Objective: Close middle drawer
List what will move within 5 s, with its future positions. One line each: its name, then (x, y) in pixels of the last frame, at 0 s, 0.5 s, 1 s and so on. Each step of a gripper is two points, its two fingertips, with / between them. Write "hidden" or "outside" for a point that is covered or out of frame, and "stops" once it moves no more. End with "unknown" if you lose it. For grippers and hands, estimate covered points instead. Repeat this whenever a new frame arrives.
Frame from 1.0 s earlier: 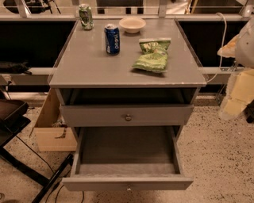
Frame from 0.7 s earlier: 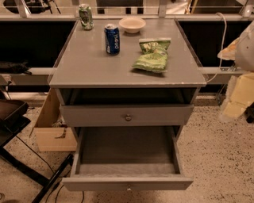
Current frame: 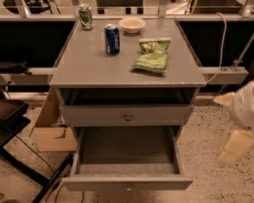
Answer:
gray drawer with round knob: (128, 159) (128, 159) (128, 159) (128, 159) (128, 159) (128, 159) (128, 159) (128, 155) (128, 152) (128, 149) (128, 144)
robot gripper: (214, 100)/(220, 163) (210, 122)/(212, 178) (207, 144)/(204, 193) (200, 163)/(195, 201) (188, 182)/(186, 201) (175, 195)/(176, 201) (164, 193)/(164, 197) (162, 189)/(162, 193) (159, 185)/(159, 189) (157, 177)/(157, 180) (156, 169)/(157, 172)

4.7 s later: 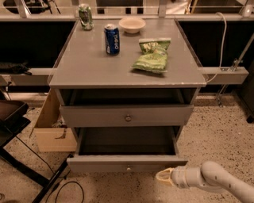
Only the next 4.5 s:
gray drawer with round knob: (128, 147) (128, 142) (128, 141) (128, 140) (128, 136) (128, 136) stops
robot gripper: (156, 175)/(156, 178) (156, 167)/(157, 170) (152, 162)/(153, 164) (147, 157)/(148, 160) (147, 153)/(148, 156) (149, 151)/(150, 154) (150, 149)/(149, 161) (152, 146)/(147, 168) (151, 150)/(148, 163) (151, 157)/(151, 161)

